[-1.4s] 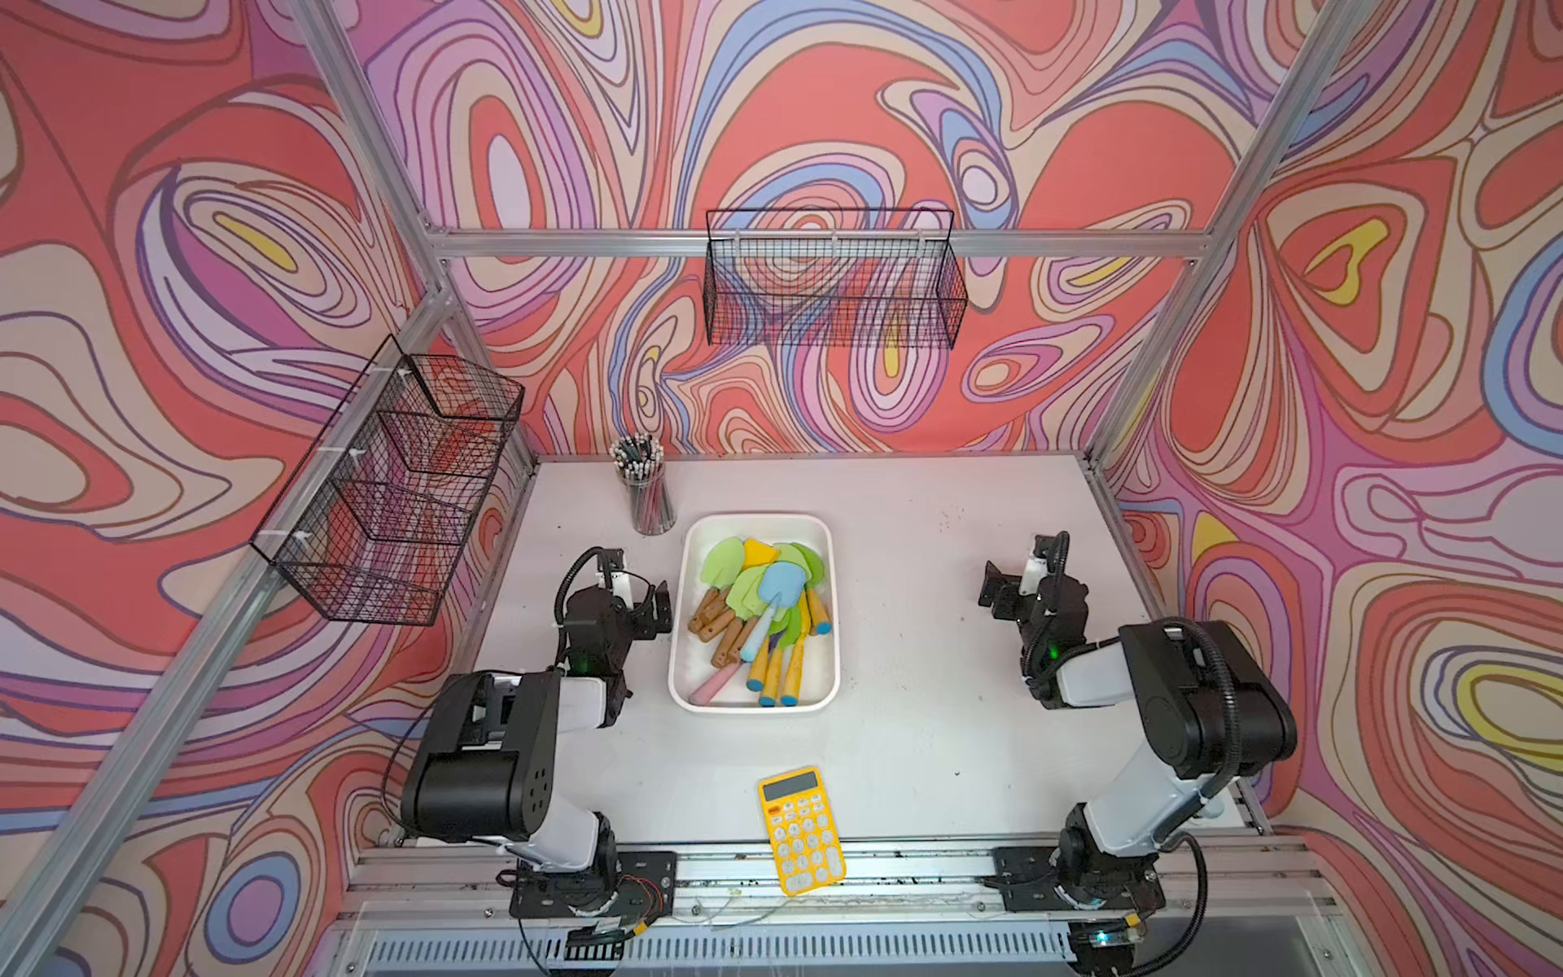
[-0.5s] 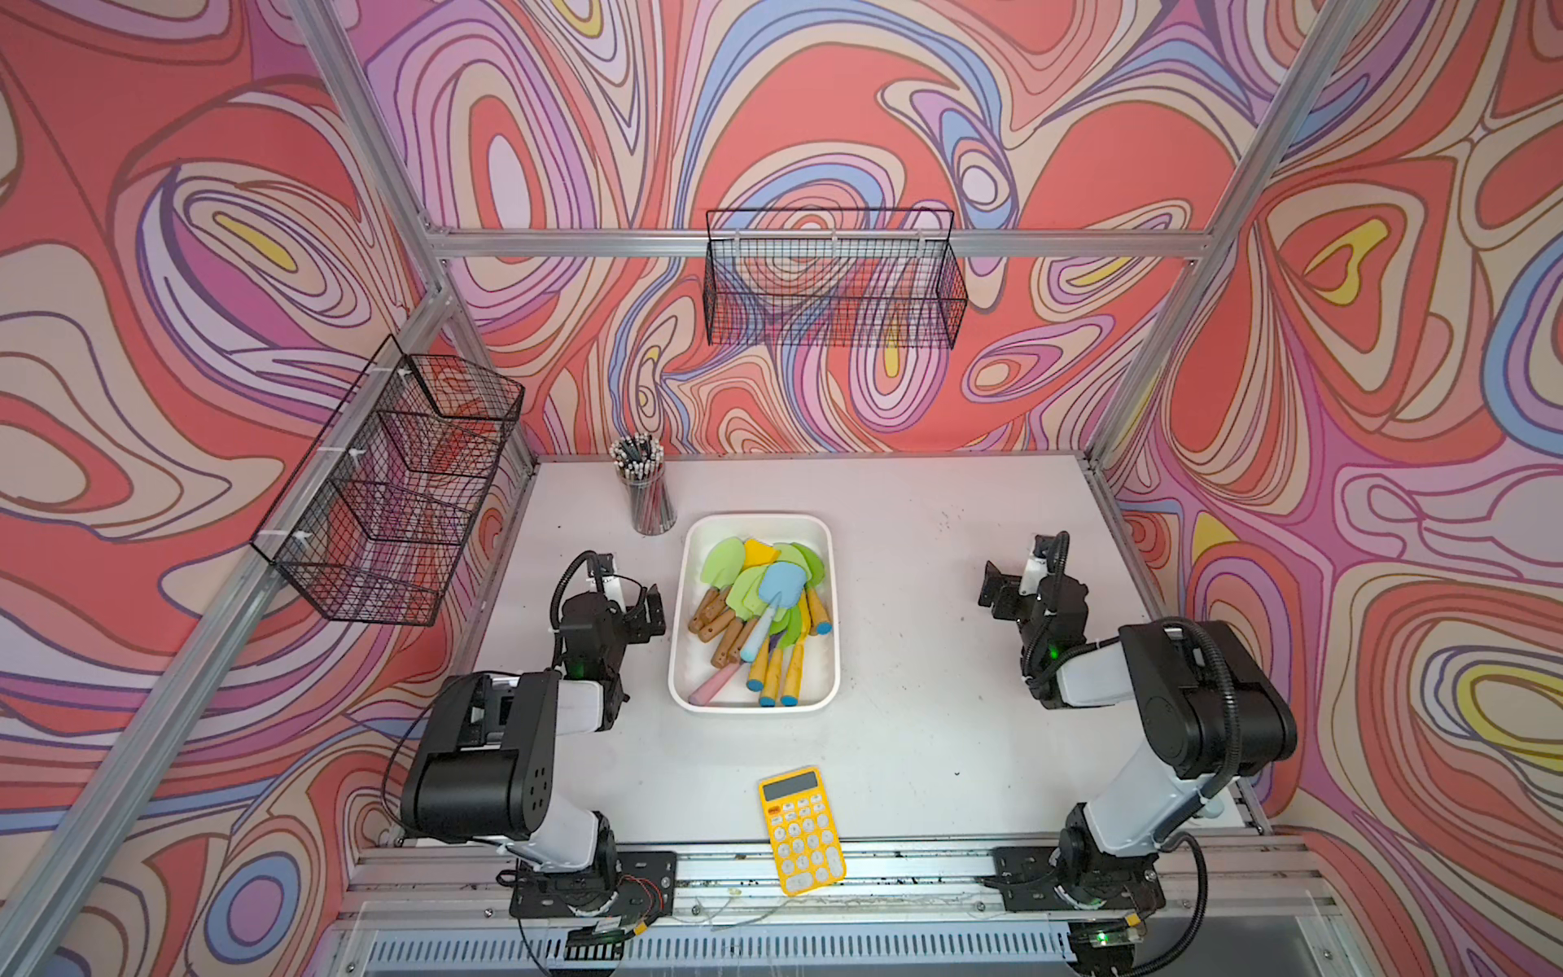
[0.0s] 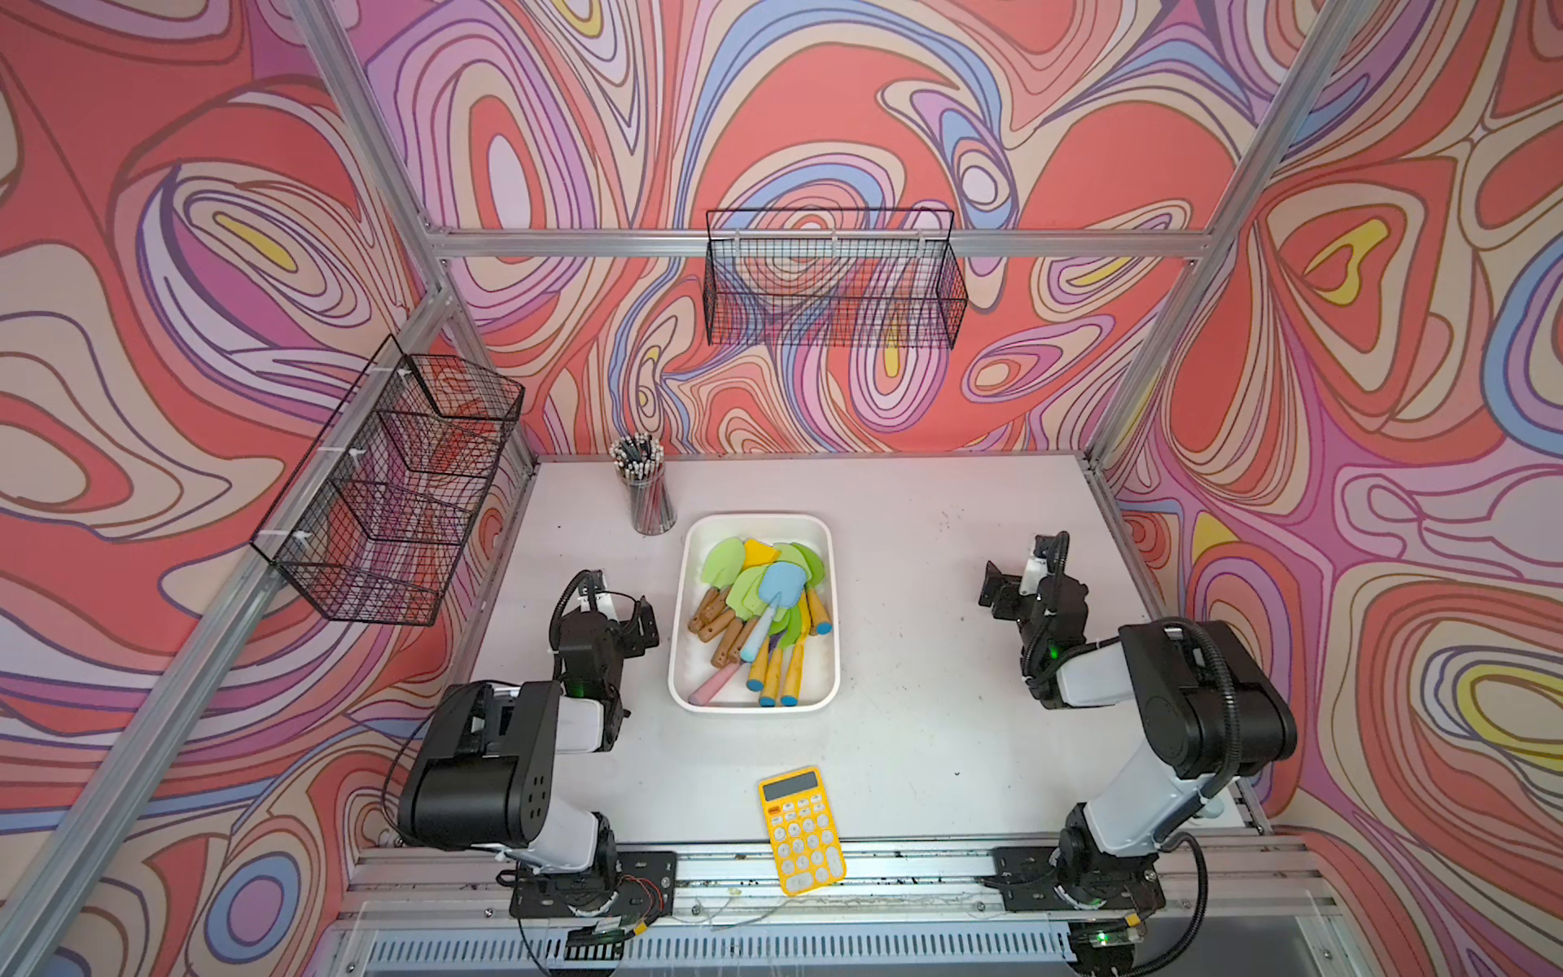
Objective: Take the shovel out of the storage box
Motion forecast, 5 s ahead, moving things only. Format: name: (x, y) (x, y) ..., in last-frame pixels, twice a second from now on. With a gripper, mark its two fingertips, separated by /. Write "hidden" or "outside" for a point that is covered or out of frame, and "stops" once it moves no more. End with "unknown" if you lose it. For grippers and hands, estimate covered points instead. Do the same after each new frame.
light blue plastic shovel: (772, 606) (772, 606) (772, 606) (772, 606) (772, 606) (772, 606) (772, 606) (772, 605) (770, 595) (768, 571) (799, 547)
robot's left gripper: (585, 609)/(643, 601) (549, 588)/(610, 562) (678, 549)/(737, 541) (739, 619)/(771, 619) (746, 644)/(768, 645) (746, 642)/(766, 643) (750, 640)/(765, 641) (750, 646)/(769, 648) (752, 645)/(763, 646) (754, 620)/(767, 621) (796, 603)/(805, 600)
robot's right gripper: (988, 565)/(1043, 571) (1033, 486)/(1086, 514) (943, 526)/(998, 537) (895, 587)/(934, 587) (889, 607)/(919, 608) (888, 614)/(916, 614) (887, 614)/(914, 615) (885, 614)/(913, 615) (885, 615)/(912, 615) (877, 611)/(904, 612) (834, 578)/(853, 581)

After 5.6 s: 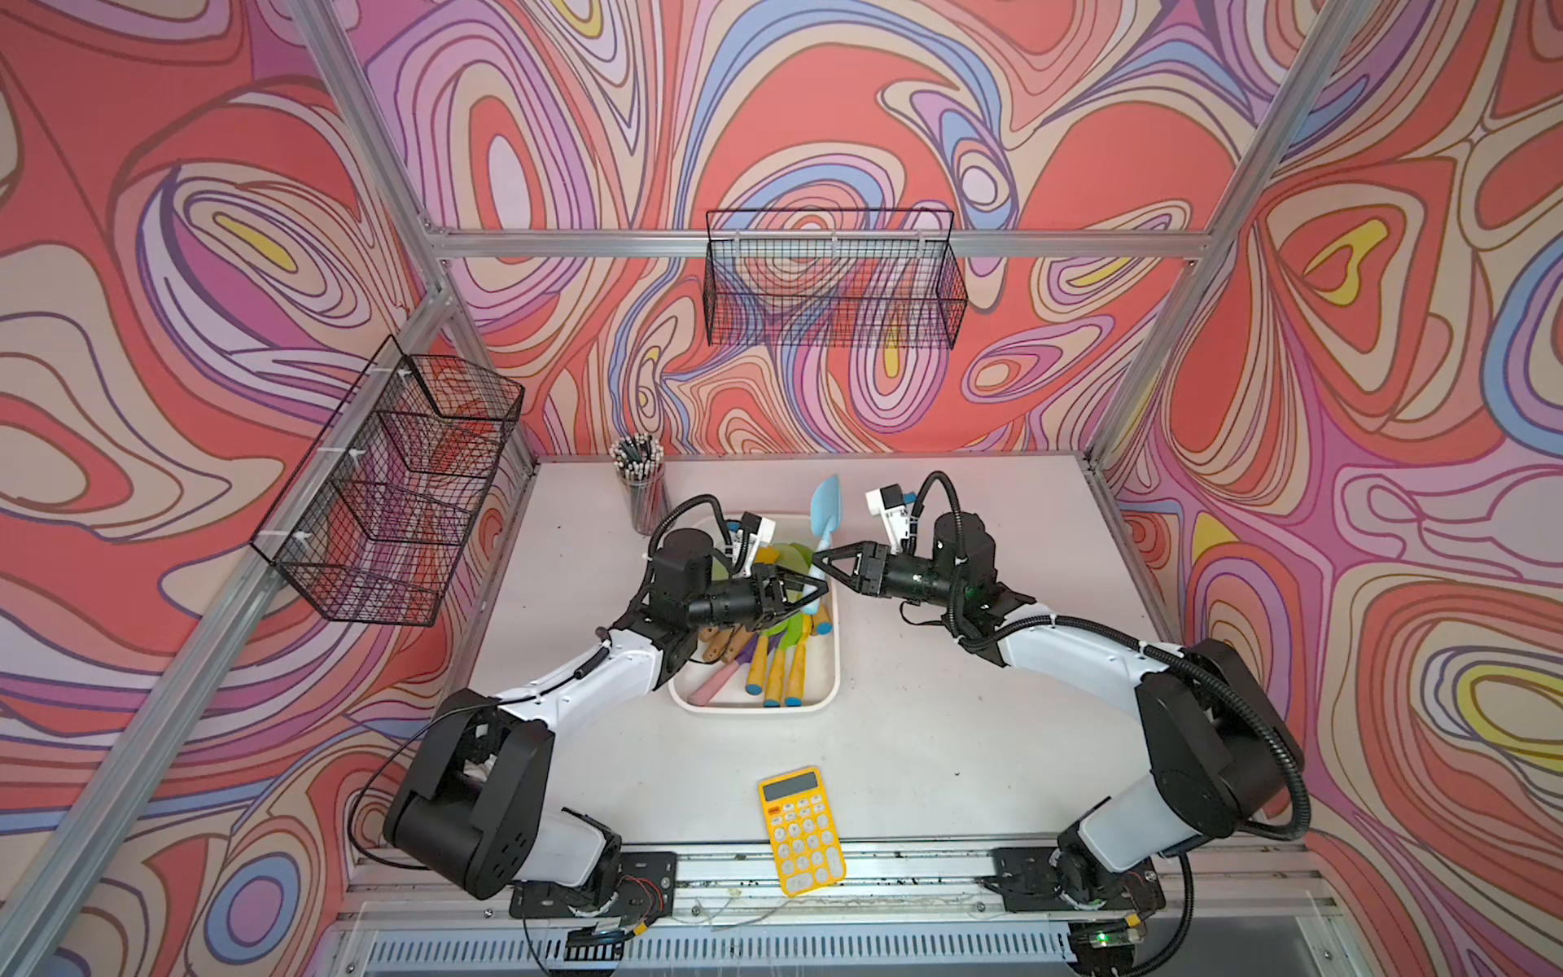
light blue plastic shovel: (818, 530) (822, 525) (830, 519) (855, 511) (867, 534) (853, 517) stops
robot's left gripper: (821, 594)/(826, 590) (825, 590)/(829, 586) (809, 592)/(819, 580) (743, 576)/(764, 567) (739, 604)/(766, 600) (737, 605)/(764, 601) (737, 610)/(764, 606) (738, 613)/(766, 609) (731, 623)/(759, 621) (712, 619)/(740, 618) (713, 627)/(733, 626)
robot's right gripper: (813, 558)/(821, 561) (814, 543)/(815, 545) (820, 547)/(822, 549) (849, 494)/(854, 496) (867, 544)/(874, 544) (851, 517)/(858, 518) (843, 516)/(853, 517) (834, 517)/(846, 519) (849, 513)/(868, 518) (826, 540)/(845, 543) (824, 534)/(842, 535)

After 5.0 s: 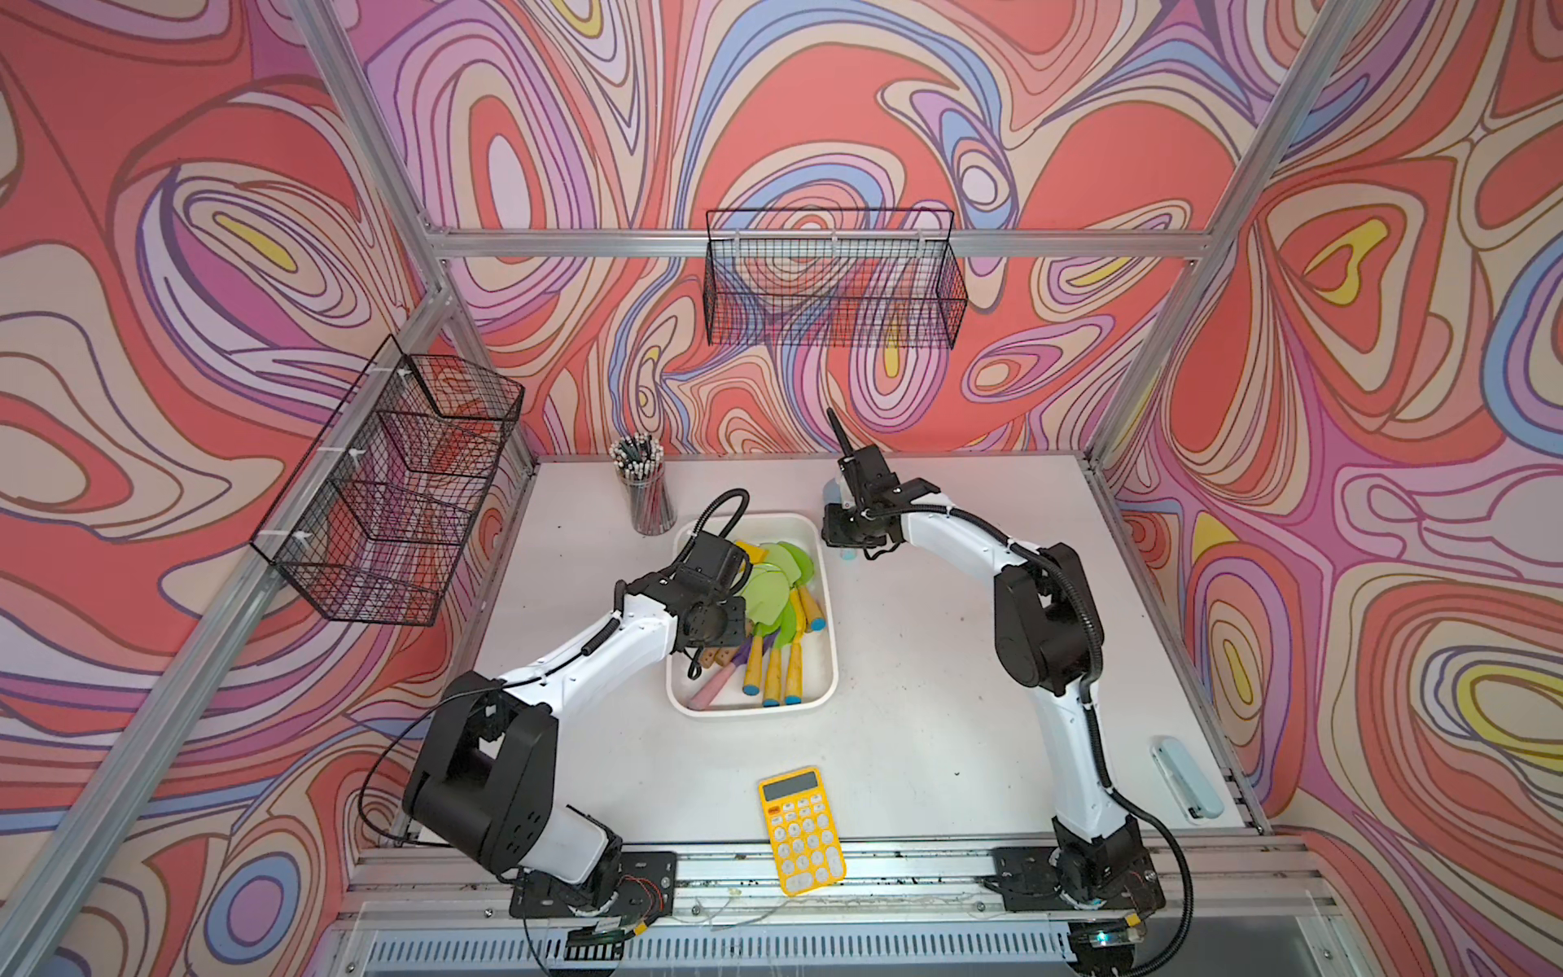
green shovel with wooden handle: (755, 608) (755, 608) (756, 609) (759, 611) (759, 611) (759, 610) (758, 609) (757, 608) (757, 606) (751, 584) (773, 555)
robot's left gripper: (713, 627)/(733, 626) (721, 632)/(739, 632) (724, 640)/(742, 641) (724, 644)/(743, 645) (724, 648)/(748, 649) (725, 649)/(747, 650) (722, 654)/(743, 656) (728, 653)/(746, 655) (733, 654)/(746, 656) (731, 632)/(744, 633) (776, 602)/(785, 600)
robot's right gripper: (824, 534)/(842, 535) (853, 538)/(870, 538) (865, 570)/(883, 571) (868, 575)/(885, 576) (867, 575)/(884, 576) (867, 576)/(884, 577) (866, 575)/(883, 577) (865, 576)/(882, 577) (865, 574)/(881, 576) (855, 563)/(870, 564) (814, 563)/(825, 567)

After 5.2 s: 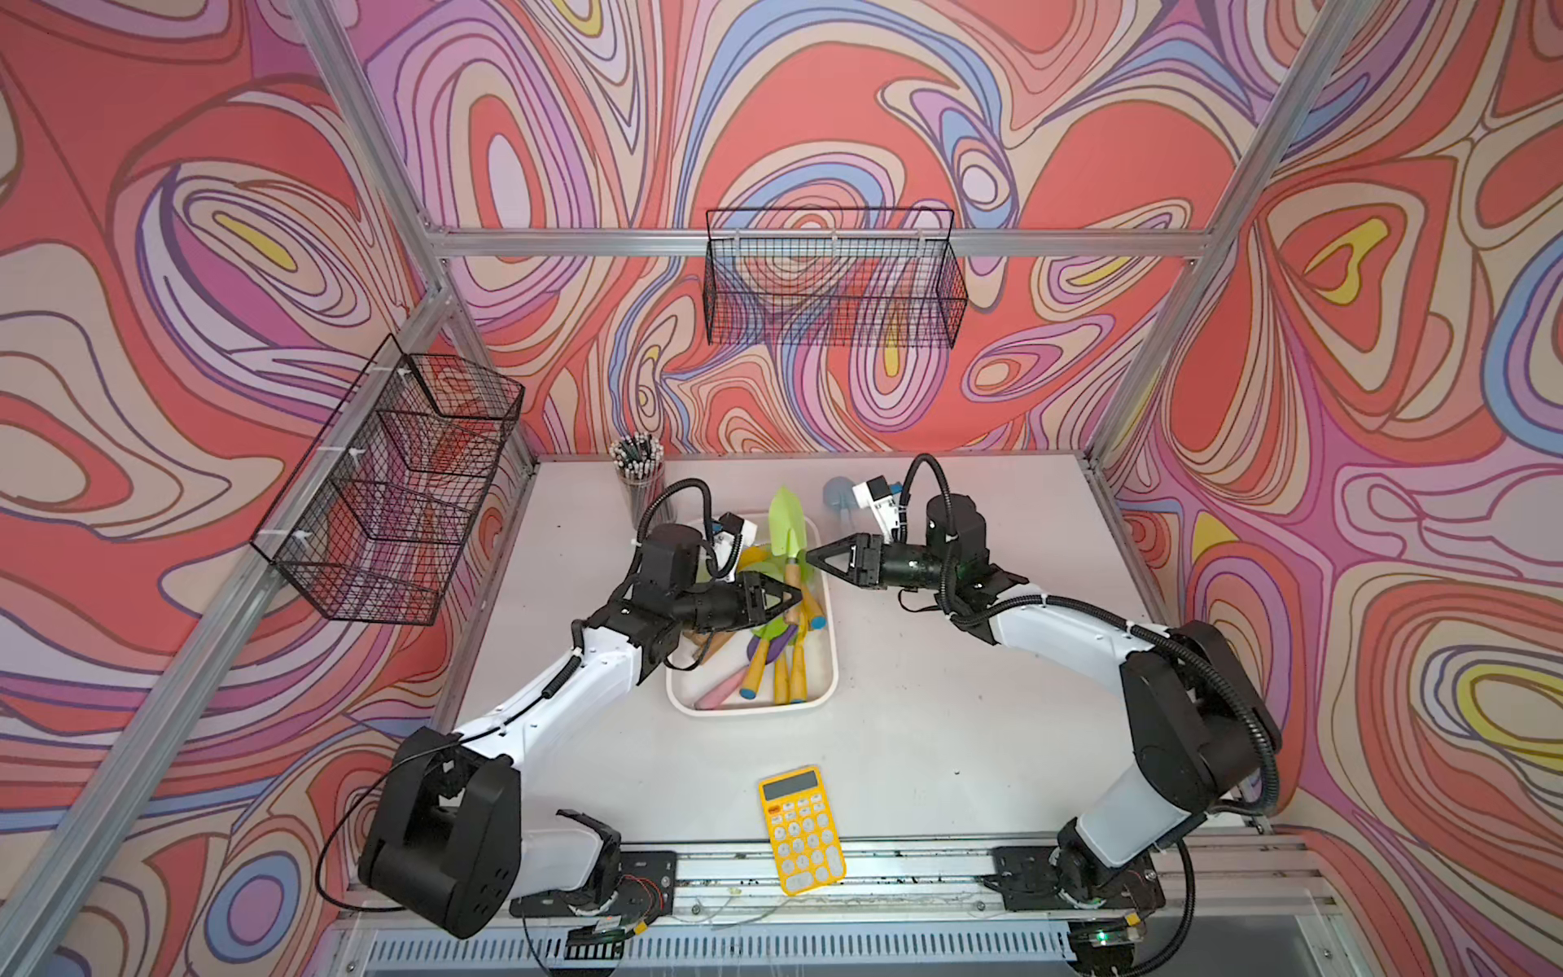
green shovel with wooden handle: (784, 542) (799, 522) (810, 519) (823, 516) (850, 518) (878, 515) stops
robot's left gripper: (791, 599)/(799, 597) (814, 583)/(818, 580) (813, 587)/(820, 581) (749, 597)/(772, 593) (700, 624)/(727, 620) (690, 638)/(718, 634) (686, 642)/(714, 638) (687, 643)/(714, 638) (690, 650)/(718, 647) (699, 642)/(727, 642) (701, 643)/(730, 643)
robot's right gripper: (807, 557)/(814, 560) (802, 553)/(802, 556) (802, 554)/(800, 556) (811, 518)/(814, 519) (846, 542)/(856, 543) (880, 534)/(890, 534) (881, 521)/(890, 521) (880, 519)/(892, 519) (881, 526)/(894, 527) (904, 497)/(919, 498) (911, 524)/(926, 525)

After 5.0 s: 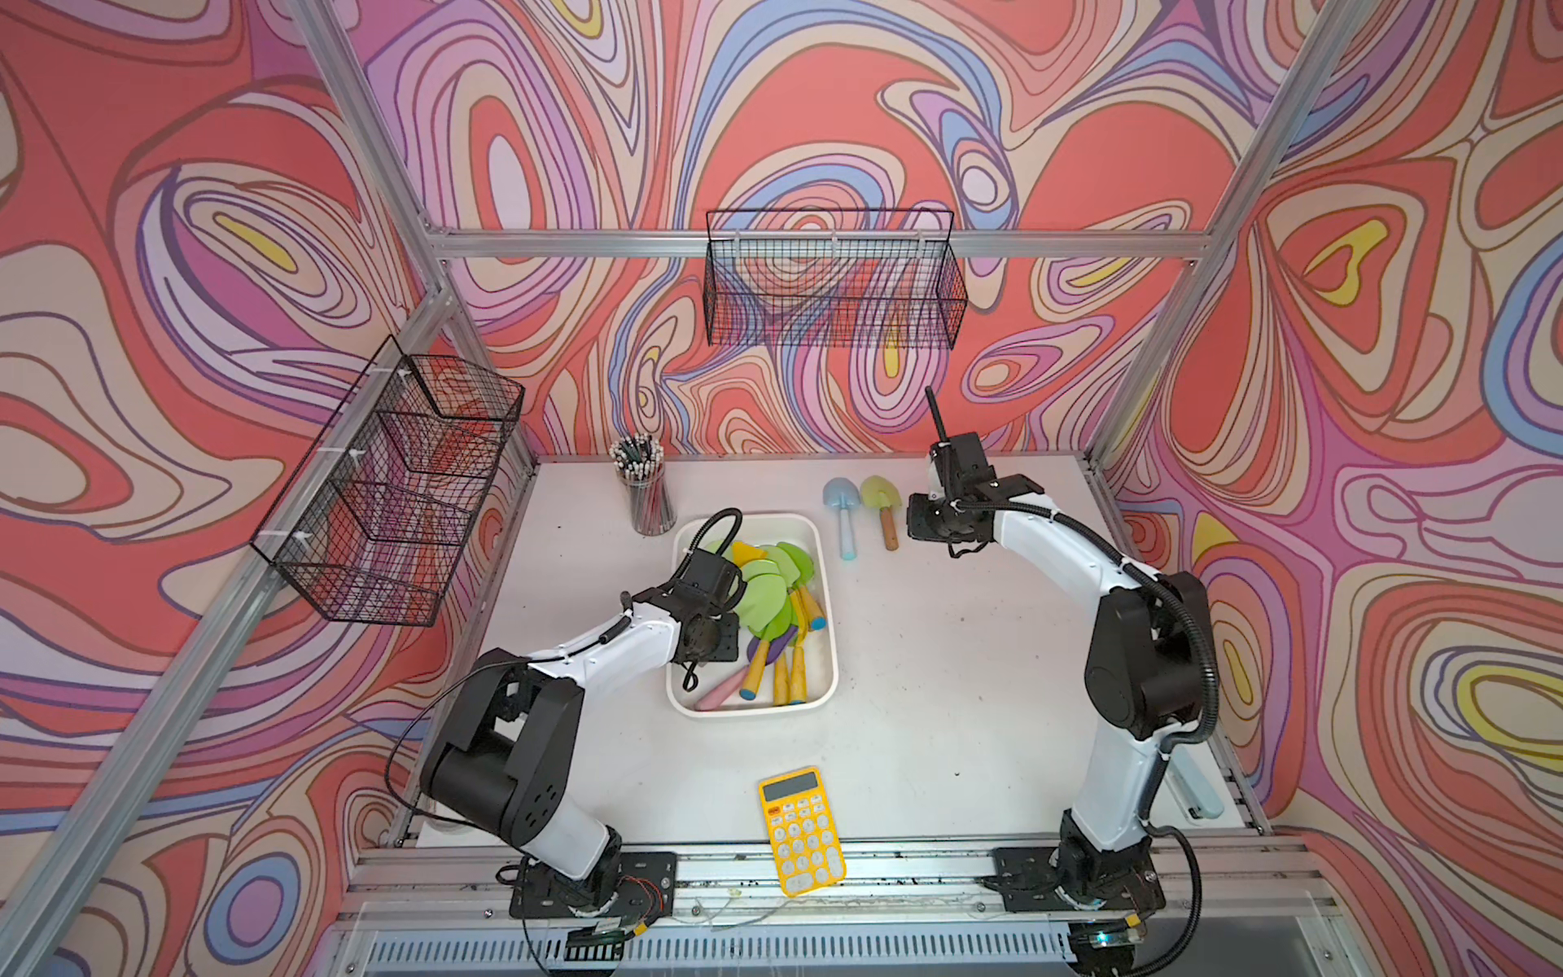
green shovel with wooden handle: (745, 613) (750, 613) (750, 607) (750, 601) (764, 580) (789, 550) (810, 525) (819, 523) (821, 523) (831, 512) (841, 502)
robot's left gripper: (701, 643)/(730, 643) (718, 648)/(745, 649) (725, 656)/(743, 658) (734, 654)/(741, 655) (737, 624)/(749, 625) (793, 596)/(802, 594) (821, 575)/(826, 572) (828, 570)/(831, 566) (829, 569)/(832, 565) (841, 571)/(843, 568) (823, 569)/(830, 561)
robot's right gripper: (911, 524)/(926, 525) (919, 519)/(934, 520) (913, 525)/(927, 526) (909, 524)/(920, 526) (881, 528)/(892, 529) (828, 550)/(834, 552) (822, 541)/(825, 543) (822, 540)/(823, 541) (837, 532)/(838, 535) stops

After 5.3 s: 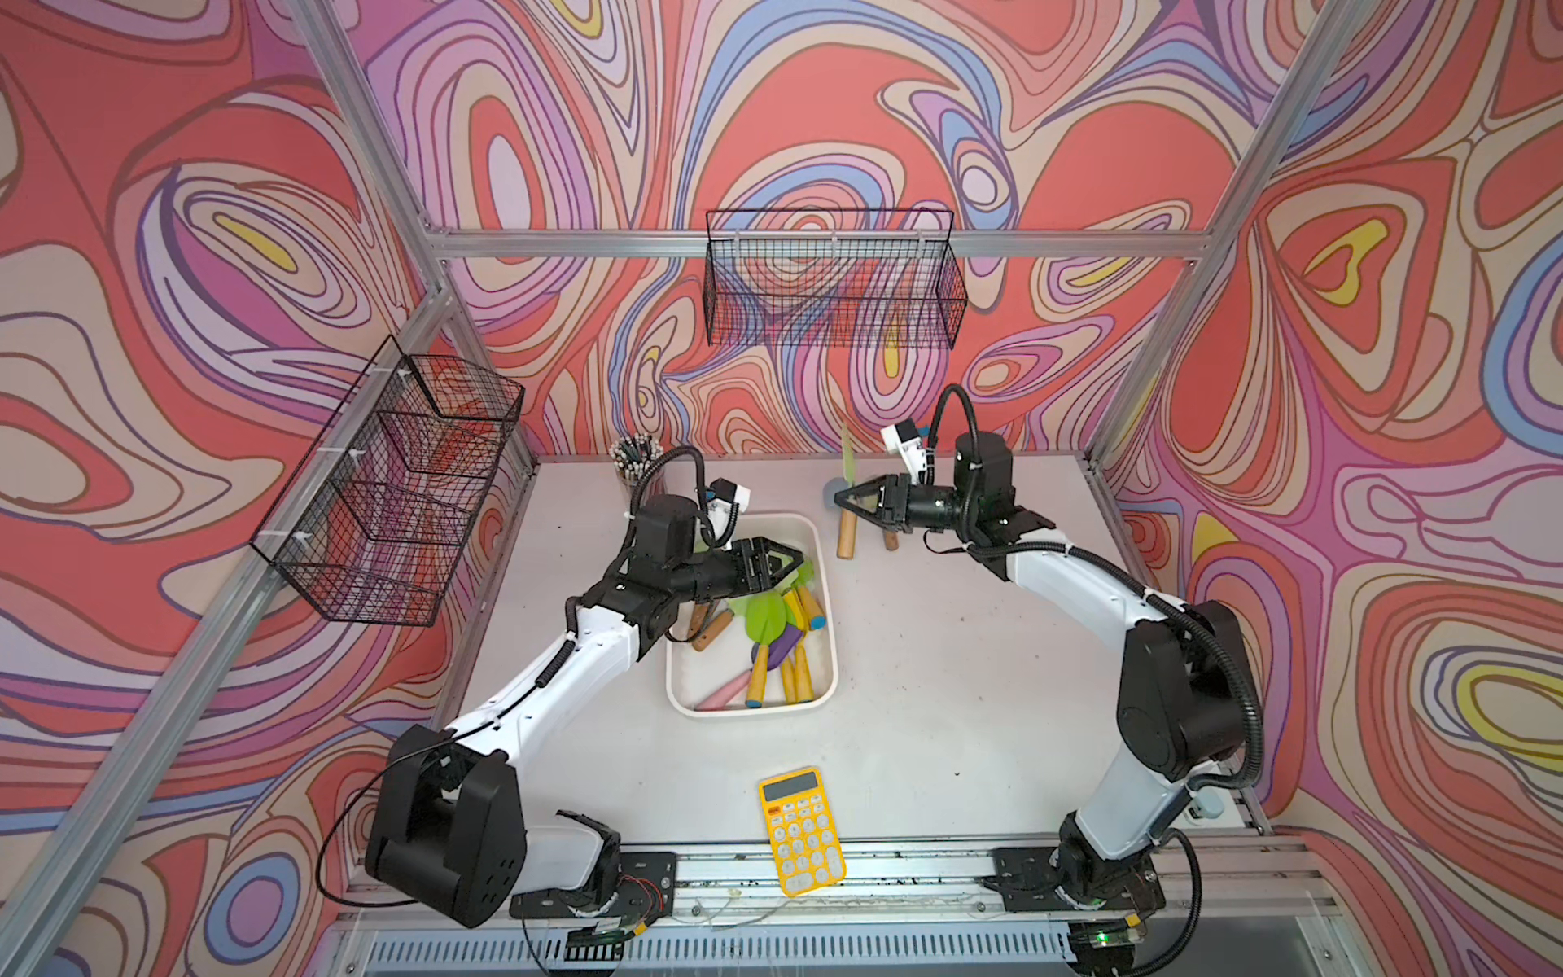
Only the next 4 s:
green shovel with wooden handle: (847, 496) (884, 515) (923, 515) stops
robot's left gripper: (782, 564)/(801, 559) (743, 633)/(770, 630) (737, 642)/(765, 640) (736, 644)/(763, 642) (735, 644)/(763, 642) (737, 659)/(765, 660) (739, 671)/(765, 672) (744, 681)/(769, 682) (753, 686)/(766, 686)
robot's right gripper: (837, 498)/(840, 500) (879, 524)/(888, 524) (919, 522)/(929, 523) (919, 517)/(928, 518) (920, 514)/(932, 515) (930, 507)/(947, 508) (924, 508)/(941, 510) (907, 537)/(923, 538) (906, 537)/(921, 538)

